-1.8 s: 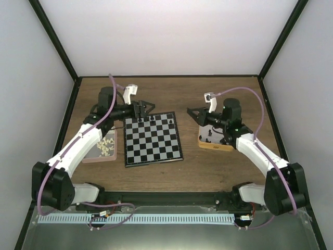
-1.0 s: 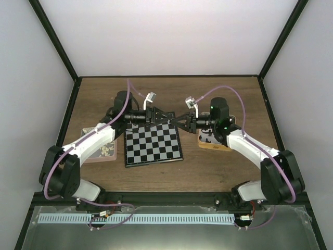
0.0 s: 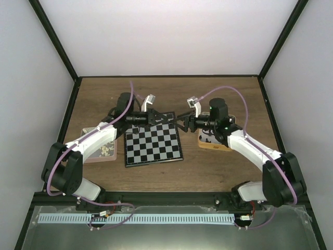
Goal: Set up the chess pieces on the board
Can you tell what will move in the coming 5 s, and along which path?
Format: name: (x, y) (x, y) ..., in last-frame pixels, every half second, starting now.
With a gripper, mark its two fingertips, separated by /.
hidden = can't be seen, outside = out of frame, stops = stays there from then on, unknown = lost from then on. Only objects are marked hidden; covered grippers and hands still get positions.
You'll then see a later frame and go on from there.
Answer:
black chess piece: (210, 133) (210, 133) (210, 133) (210, 133) (210, 133) (210, 133) hidden hidden hidden (205, 119) (195, 119)
left gripper: (169, 119)/(169, 121) (162, 122)/(161, 124) (163, 122)/(162, 124) (165, 122)/(163, 124) (165, 121)/(164, 123) (165, 114)/(163, 117) (165, 112)/(164, 116) (166, 111)/(164, 115) (167, 110)/(166, 115) (172, 112)/(171, 116) (176, 111)/(175, 114)
right gripper: (177, 116)/(176, 124) (193, 115)/(194, 123) (195, 117)/(196, 125) (198, 118)/(198, 126) (201, 120)/(201, 128) (208, 124)/(207, 130) (208, 126)/(208, 131) (208, 128)/(209, 133) (207, 128)/(209, 132) (205, 118)/(205, 120) (195, 119)/(195, 121)

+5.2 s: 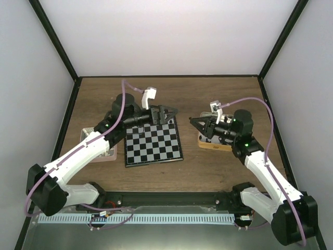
black chess piece: (190, 119) (184, 125) (181, 123) (177, 121) hidden hidden hidden hidden hidden hidden (129, 120)
left gripper: (177, 110)/(177, 113) (186, 121)/(186, 124) (182, 120)/(182, 123) (178, 118)/(178, 121) (155, 119)/(154, 122) (134, 122)/(131, 124) (132, 122)/(129, 124) (132, 121)/(129, 123) (133, 117)/(130, 119) (137, 109)/(135, 112) (139, 105)/(137, 109)
right gripper: (190, 119)/(190, 122) (184, 125)/(184, 128) (187, 122)/(184, 126) (190, 119)/(183, 124) (195, 117)/(188, 121) (198, 117)/(192, 119) (197, 117)/(191, 120) (197, 117)/(192, 119) (202, 118)/(198, 120) (213, 120)/(211, 123) (219, 121)/(218, 125)

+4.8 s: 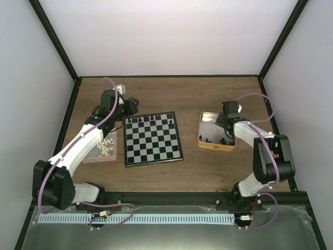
black chess piece: hidden hidden hidden hidden (203, 119) (178, 128) (167, 141) (167, 148) (165, 149) (163, 149) hidden
left gripper: (138, 105)/(137, 108) (140, 105)/(138, 109) (140, 106)/(139, 109) (142, 106)/(141, 109) (147, 109)/(146, 111) (153, 116)/(152, 119) (148, 120)/(147, 122) (145, 123)/(145, 125) (144, 123)/(143, 126) (142, 123)/(142, 126) (141, 123)/(140, 126)
right gripper: (219, 121)/(217, 124) (219, 121)/(219, 125) (219, 120)/(219, 124) (216, 118)/(216, 120) (203, 118)/(203, 120) (178, 127)/(178, 129) (166, 139)/(168, 141) (166, 147)/(168, 148) (164, 148)/(166, 149) (162, 148)/(164, 149) (161, 143)/(163, 144)

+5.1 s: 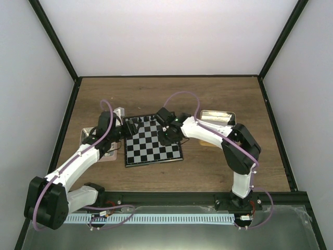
right gripper: (161, 142)/(163, 143) (151, 125)/(154, 126) (152, 129)/(154, 130) (157, 123)/(159, 124) (163, 116)/(165, 117) (169, 109)/(171, 111) (169, 112)/(172, 113) (168, 115)/(171, 116) (182, 109)/(185, 111) (202, 113)/(205, 116) (214, 122)/(217, 124)

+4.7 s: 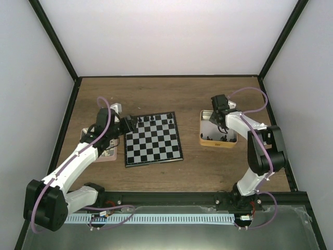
black chess piece: hidden hidden hidden hidden hidden hidden hidden (217, 128) (213, 124) (194, 125) (171, 129)
left gripper: (138, 120)/(137, 123) (138, 120)/(138, 123) (138, 120)/(138, 123) (139, 120)/(138, 123) (139, 120)/(138, 123) (139, 120)/(138, 123) (139, 120)/(138, 123) (141, 120)/(141, 123) (146, 120)/(145, 123) (153, 121)/(152, 124) (159, 124)/(159, 127)
right gripper: (211, 119)/(214, 122) (216, 124)/(219, 126) (220, 127)/(223, 129) (217, 125)/(220, 128) (213, 123)/(216, 126) (214, 121)/(217, 124) (218, 119)/(220, 122) (216, 122)/(219, 125) (213, 122)/(214, 124) (195, 124)/(196, 126) (172, 127)/(173, 130)

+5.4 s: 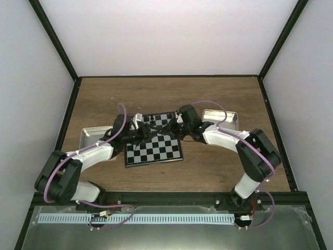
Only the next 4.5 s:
black chess piece: (160, 131) (160, 132) (157, 124) hidden hidden hidden hidden hidden (163, 117) (163, 117)
left gripper: (159, 129)/(158, 133) (160, 132)/(159, 134) (157, 122)/(156, 125) (161, 118)/(159, 120) (165, 116)/(162, 117) (166, 116)/(163, 118) (166, 116)/(163, 118) (165, 113)/(162, 115) (164, 111)/(161, 113) (159, 116)/(157, 119)
right gripper: (161, 130)/(161, 132) (161, 130)/(161, 133) (169, 120)/(169, 126) (179, 123)/(179, 129) (187, 128)/(187, 134) (187, 129)/(187, 134) (187, 129)/(187, 134) (197, 125)/(197, 130) (207, 121)/(207, 126) (206, 109)/(207, 114)

